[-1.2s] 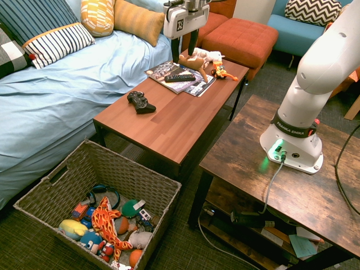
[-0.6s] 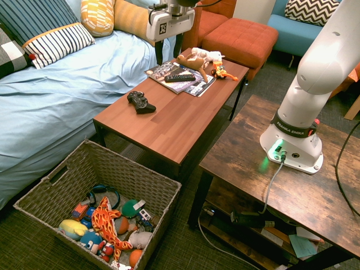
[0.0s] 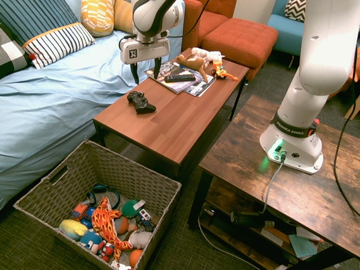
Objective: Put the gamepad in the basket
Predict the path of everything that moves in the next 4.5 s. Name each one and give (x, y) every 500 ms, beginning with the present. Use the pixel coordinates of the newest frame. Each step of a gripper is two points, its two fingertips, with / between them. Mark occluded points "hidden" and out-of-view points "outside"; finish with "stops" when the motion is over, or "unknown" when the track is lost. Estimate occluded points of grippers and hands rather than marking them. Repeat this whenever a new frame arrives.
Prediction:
black gamepad: (141, 103) (141, 103) (141, 103) (141, 103) (141, 102) (137, 100) (121, 106) (106, 141) (102, 170) (100, 189)
gripper: (155, 77)/(138, 82) (148, 88)/(132, 93) (148, 96)/(133, 101) (149, 99)/(134, 104) (148, 99)/(133, 105) (142, 95)/(134, 99) (123, 100)/(114, 107) (110, 133)/(102, 143) (106, 176)/(97, 186) (102, 182)/(93, 191)

